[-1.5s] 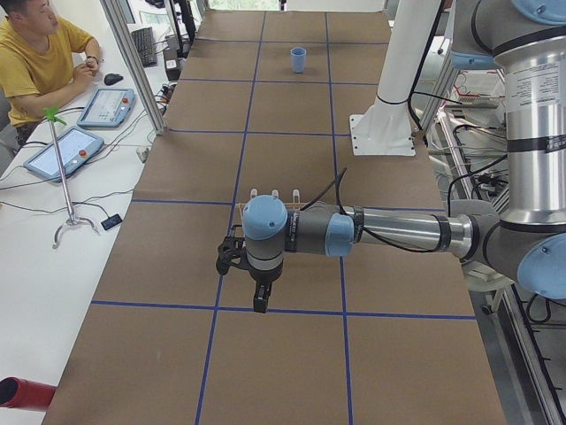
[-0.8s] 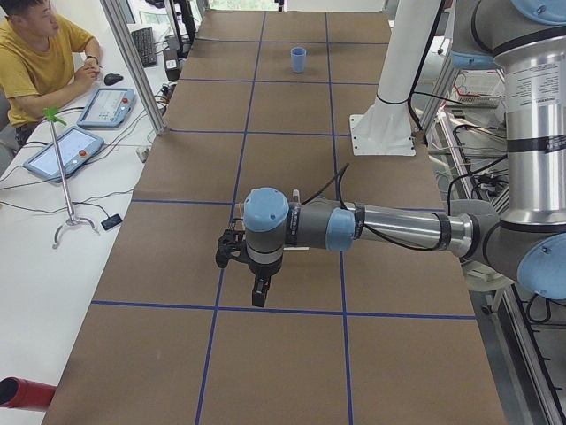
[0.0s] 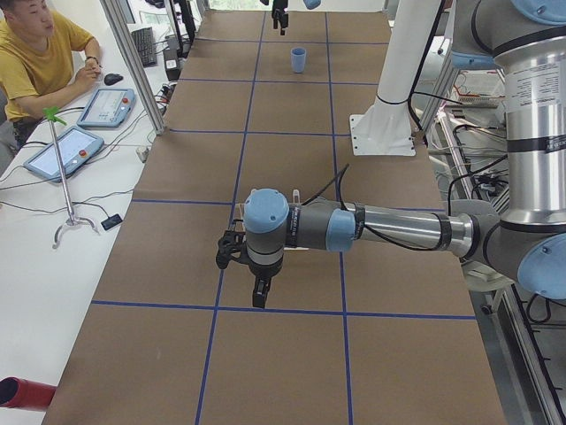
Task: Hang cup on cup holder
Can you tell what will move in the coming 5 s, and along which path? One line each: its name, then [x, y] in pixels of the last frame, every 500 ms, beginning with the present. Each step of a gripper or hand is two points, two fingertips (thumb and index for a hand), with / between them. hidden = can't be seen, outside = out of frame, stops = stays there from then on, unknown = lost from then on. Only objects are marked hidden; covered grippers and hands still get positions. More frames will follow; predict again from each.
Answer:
light blue cup: [299, 60] [299, 60] [299, 60] [299, 60] [287, 58] [275, 56] [272, 53] [272, 51] [277, 50] [297, 50] [307, 50]
human hand on the left: [89, 65]/[97, 71] [72, 62]/[79, 68] [54, 60]/[61, 65] [36, 58]/[43, 62] [39, 61]/[47, 67] [42, 65]/[51, 73] [55, 63]/[64, 69] [71, 58]/[80, 61] [86, 55]/[94, 56] [94, 59]/[100, 62] [97, 58]/[101, 61]
human hand on the right: [88, 62]/[95, 69] [74, 60]/[77, 67] [59, 57]/[60, 65] [45, 55]/[43, 63] [47, 57]/[45, 65] [50, 59]/[48, 67] [63, 57]/[64, 65] [80, 55]/[83, 63] [93, 53]/[99, 61] [95, 54]/[101, 61] [97, 55]/[105, 62]
robot's left gripper: [261, 303]/[269, 271] [264, 304]/[271, 273] [265, 305]/[272, 274] [266, 305]/[273, 274] [263, 301]/[271, 270] [241, 276]/[255, 248] [218, 241]/[239, 218] [220, 194]/[237, 171] [242, 138]/[252, 112] [272, 93]/[275, 64] [292, 78]/[291, 49]
robot's right gripper: [282, 39]/[276, 33] [292, 49]/[285, 43] [299, 55]/[292, 49] [297, 55]/[296, 54] [293, 52]/[293, 51] [277, 49]/[277, 48] [262, 47]/[262, 47] [263, 48]/[263, 48] [276, 49]/[275, 49] [294, 55]/[293, 55] [304, 58]/[303, 59]

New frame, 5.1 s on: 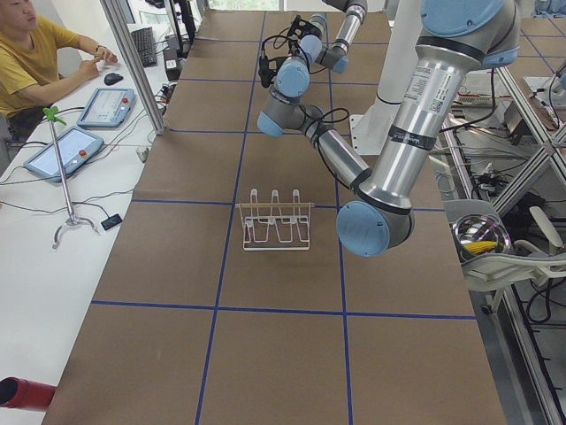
robot's left gripper: [296, 76]/[294, 48] [304, 72]/[301, 45] [308, 72]/[305, 44] [311, 72]/[308, 44] [312, 71]/[309, 45] [311, 68]/[309, 47] [312, 68]/[310, 48] [311, 67]/[310, 47] [298, 67]/[297, 47] [278, 79]/[278, 57] [263, 90]/[265, 69]
robot's right gripper: [305, 58]/[304, 59] [308, 57]/[308, 58] [309, 58]/[309, 59] [309, 58]/[308, 59] [311, 60]/[310, 61] [313, 61]/[312, 62] [313, 60]/[313, 61] [317, 47]/[308, 64] [308, 46]/[298, 64] [283, 55]/[278, 64] [264, 45]/[263, 46]

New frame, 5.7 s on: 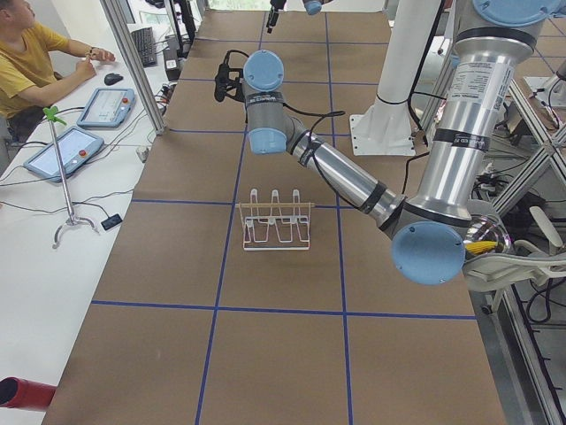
light blue cup: hidden hidden [240, 151] [255, 164] [265, 171] [260, 176] [255, 180] [250, 185] [251, 195] [250, 201] [249, 205]
robot's left gripper: [249, 116]/[253, 96] [229, 132]/[237, 114] [231, 151]/[240, 135] [248, 163]/[256, 149] [256, 169]/[263, 155] [242, 171]/[248, 157] [241, 176]/[246, 163] [244, 183]/[250, 171] [245, 192]/[251, 180] [240, 203]/[245, 190] [239, 203]/[247, 187]
robot's right gripper: [269, 37]/[268, 32] [272, 34]/[271, 29] [278, 31]/[277, 26] [286, 24]/[283, 16] [286, 15]/[282, 6] stops

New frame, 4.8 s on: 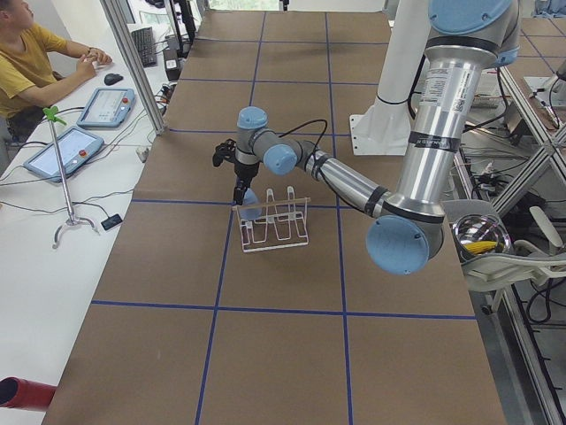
robot's left gripper: [239, 204]/[246, 191] [241, 193]/[249, 176] [231, 196]/[244, 179] [218, 250]/[235, 228] [239, 293]/[253, 265] [247, 294]/[260, 264] [248, 295]/[261, 265] [251, 297]/[264, 267] [253, 299]/[265, 268] stops

